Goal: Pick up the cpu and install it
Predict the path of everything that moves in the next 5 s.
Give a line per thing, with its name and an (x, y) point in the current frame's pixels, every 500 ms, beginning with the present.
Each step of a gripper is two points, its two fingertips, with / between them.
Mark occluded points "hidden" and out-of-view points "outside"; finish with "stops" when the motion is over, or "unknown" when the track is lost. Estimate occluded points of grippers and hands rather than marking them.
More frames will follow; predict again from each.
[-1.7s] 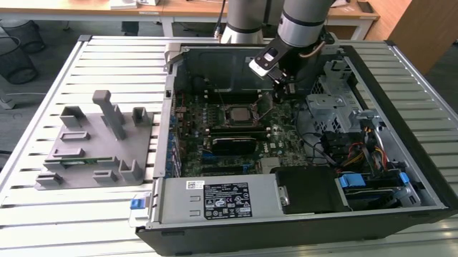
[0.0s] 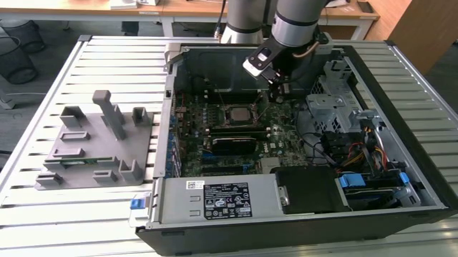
metal CPU socket retention bracket: (260, 105) (259, 105) (258, 104) (258, 104) (258, 104) (257, 104) (255, 104) (254, 104) stops
gripper: (270, 103)/(270, 103) (269, 103)/(268, 103) (267, 103)/(267, 103) (266, 104)/(266, 103) (266, 104)/(266, 103) (264, 104)/(264, 103) (262, 104)/(262, 103) (260, 104)/(260, 103) (259, 104)/(259, 104) (258, 104)/(258, 104) (254, 104)/(254, 104)

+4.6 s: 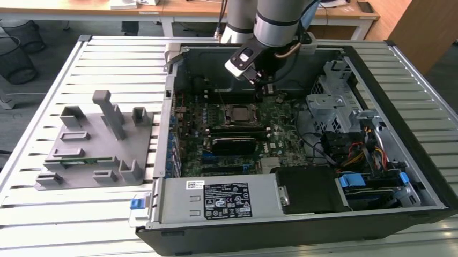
metal CPU socket retention bracket: (252, 104) (250, 104) (249, 104) (247, 104) (245, 105) (243, 106) (242, 107) (241, 109) stops
gripper: (257, 104)/(257, 104) (253, 104)/(253, 104) (251, 105)/(250, 105) (246, 106)/(246, 106) (241, 107)/(241, 107) (238, 108)/(238, 108) (236, 109)/(236, 109) (233, 110)/(233, 110) stops

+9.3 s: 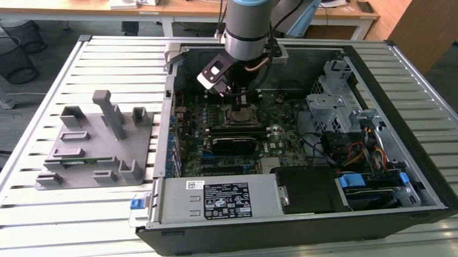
gripper: (235, 112)/(235, 112) (236, 110)/(236, 110) (238, 110)/(238, 110) (240, 110)/(240, 110) (241, 110)/(241, 110) (241, 110)/(241, 110) (241, 109)/(241, 109) (241, 107)/(241, 107) stops

